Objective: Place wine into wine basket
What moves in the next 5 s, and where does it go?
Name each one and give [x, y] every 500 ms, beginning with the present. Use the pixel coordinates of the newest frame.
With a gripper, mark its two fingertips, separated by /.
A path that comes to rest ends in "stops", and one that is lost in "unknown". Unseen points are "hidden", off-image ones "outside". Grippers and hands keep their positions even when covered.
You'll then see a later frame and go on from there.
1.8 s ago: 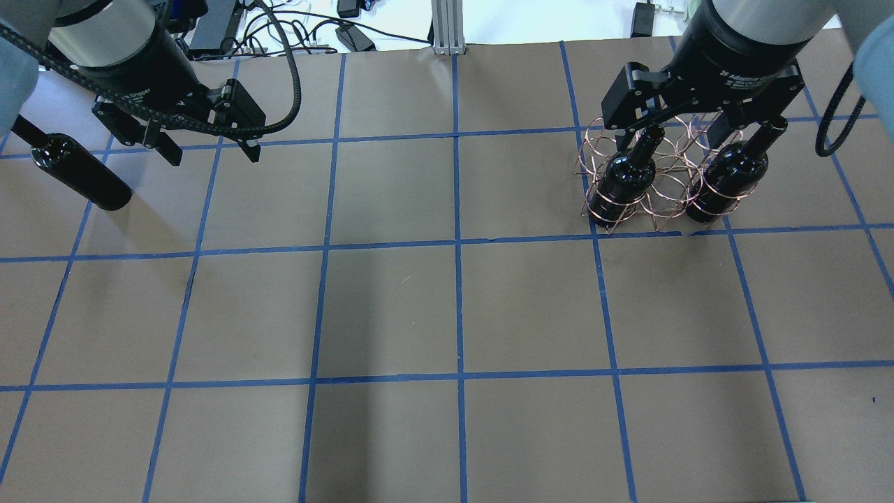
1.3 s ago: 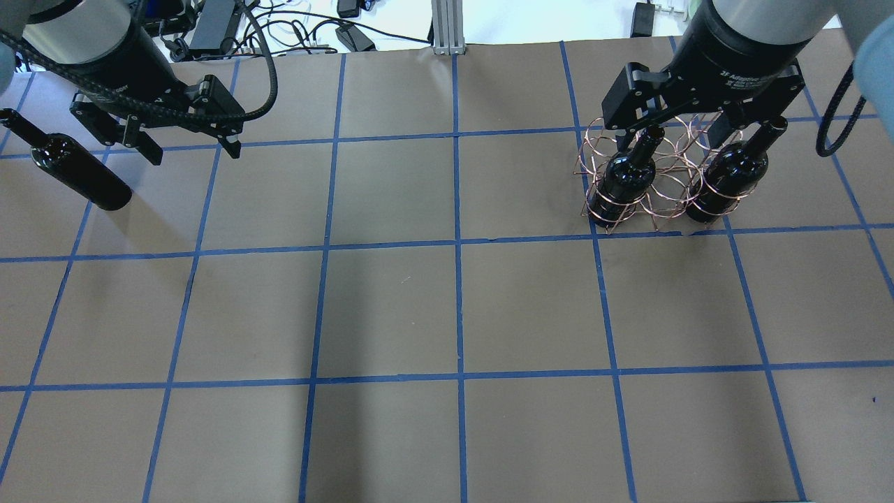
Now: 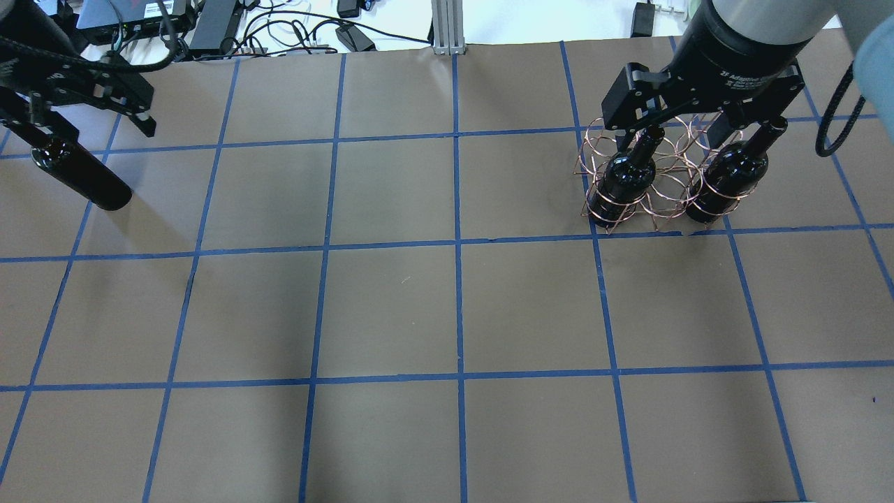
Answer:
dark wine bottle: [77, 168] [77, 168] [77, 168] [77, 168] [77, 168] [77, 168] [77, 167] [76, 164] [106, 161] [168, 158] [250, 170]
robot's left gripper: [77, 138]/[150, 131] outside/[26, 112] outside outside/[20, 114] outside/[39, 115] outside/[48, 117] [10, 127]/[47, 122] [23, 127]/[41, 125] [25, 109]/[44, 107] [98, 104]/[118, 99] [204, 122]/[226, 115]

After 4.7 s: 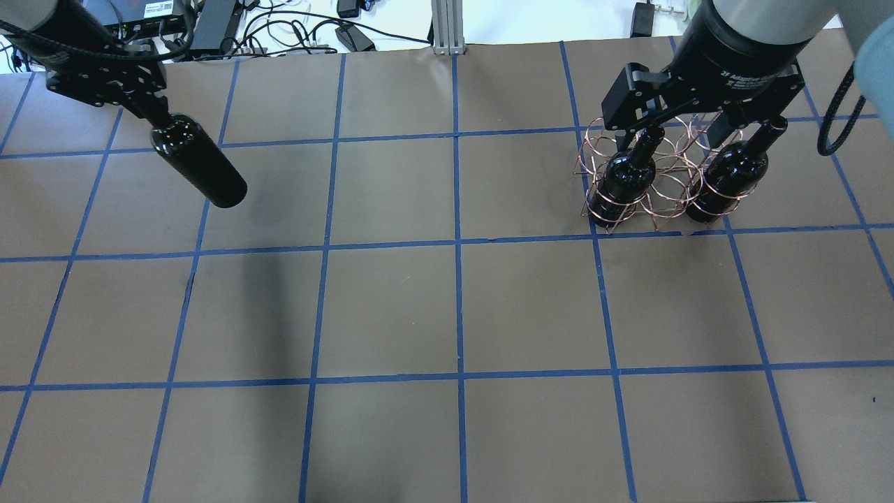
dark wine bottle: [196, 156] [290, 185] [348, 231] [358, 243] [367, 253] [368, 257] [370, 261] stops
robot's left gripper: [140, 109]/[161, 104] [251, 141]/[272, 134] [315, 189]/[337, 184] [341, 217]/[362, 212] [339, 211]/[361, 207] [337, 208]/[358, 204] [344, 219]/[365, 216] [338, 217]/[370, 213] [302, 198]/[367, 190] [219, 155]/[289, 145] [139, 140]/[213, 130]
robot's right gripper: [622, 143]/[707, 140] [622, 143]/[707, 140] [622, 143]/[708, 140] [622, 144]/[708, 141] [623, 144]/[708, 141] [622, 144]/[708, 141] [622, 144]/[708, 141] [622, 144]/[707, 141] [621, 144]/[707, 141] [604, 146]/[689, 144] [497, 154]/[579, 161]

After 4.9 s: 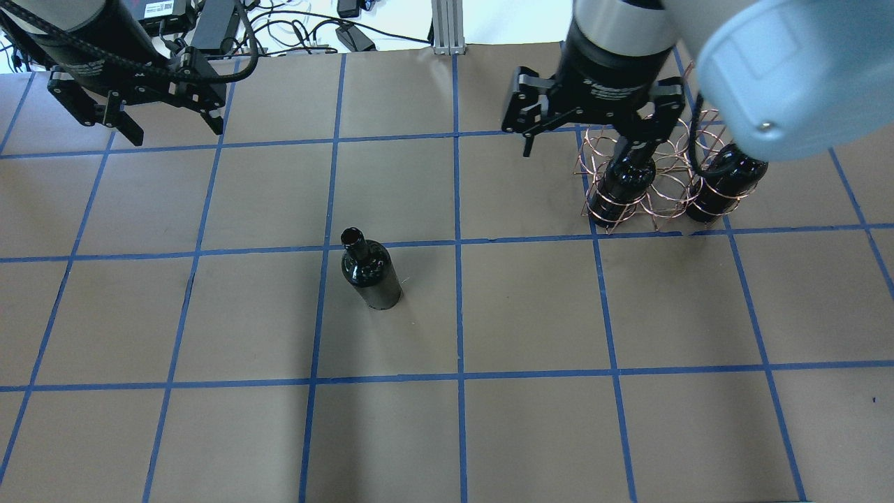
robot's left gripper: [146, 139]/[219, 129] [142, 149]/[216, 138] [144, 167]/[219, 157] [145, 177]/[220, 167] [144, 179]/[219, 170] stops
robot's right gripper: [533, 149]/[617, 156] [417, 165]/[491, 173] [343, 190]/[412, 197] [325, 211]/[390, 216] [331, 222]/[393, 225] [338, 228]/[391, 230] [356, 233]/[374, 234] [362, 233]/[363, 233] [346, 230]/[377, 231] [335, 232]/[389, 235] [346, 241]/[368, 242]

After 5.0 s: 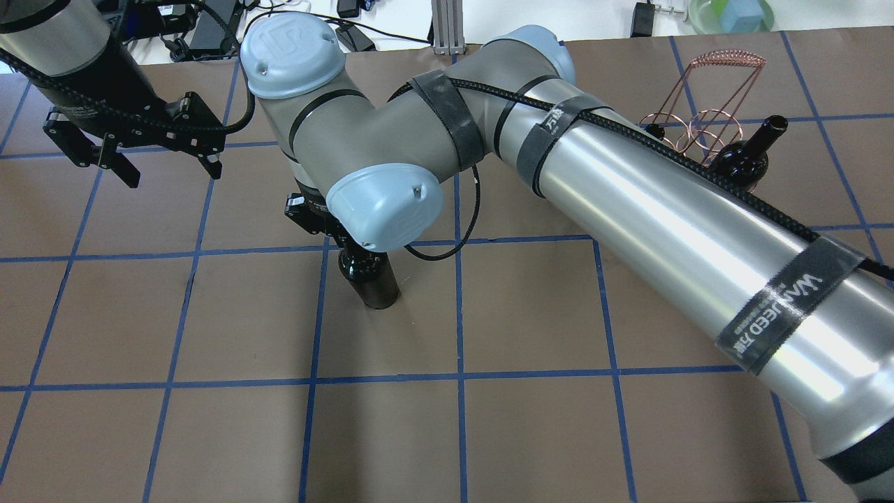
dark wine bottle: [367, 268] [374, 256] [441, 219] [556, 193] [667, 169] [721, 136] [710, 119] [701, 128] [697, 136] [692, 143] [684, 157]
robot's left gripper: [139, 181]/[215, 174] [139, 182]/[215, 174] [139, 180]/[215, 172] [153, 176]/[228, 170] [175, 172]/[250, 169] stops
robot's right gripper: [346, 241]/[368, 242] [353, 229]/[376, 230] [426, 183]/[451, 183] [549, 146]/[575, 144] [709, 119]/[737, 116] [743, 72]/[770, 68] [732, 63]/[758, 60] [720, 74]/[745, 71] [708, 88]/[731, 85] [706, 89]/[730, 86] [693, 108]/[714, 105]

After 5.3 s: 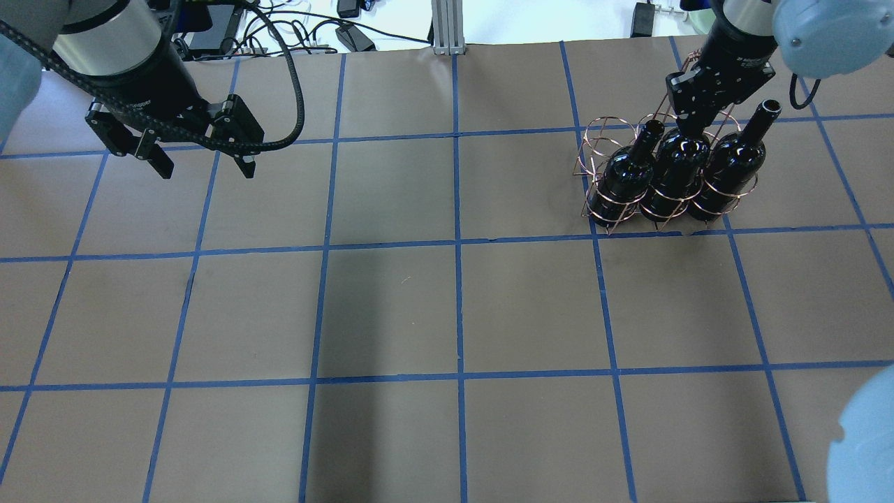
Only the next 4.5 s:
robot's right gripper: [685, 122]/[706, 118] [681, 122]/[716, 116] [698, 90]/[768, 76] [718, 92]/[807, 84] [642, 116]/[730, 113] [591, 131]/[671, 121] [617, 118]/[697, 115] [616, 125]/[698, 122] [616, 135]/[698, 130] [616, 136]/[697, 129]

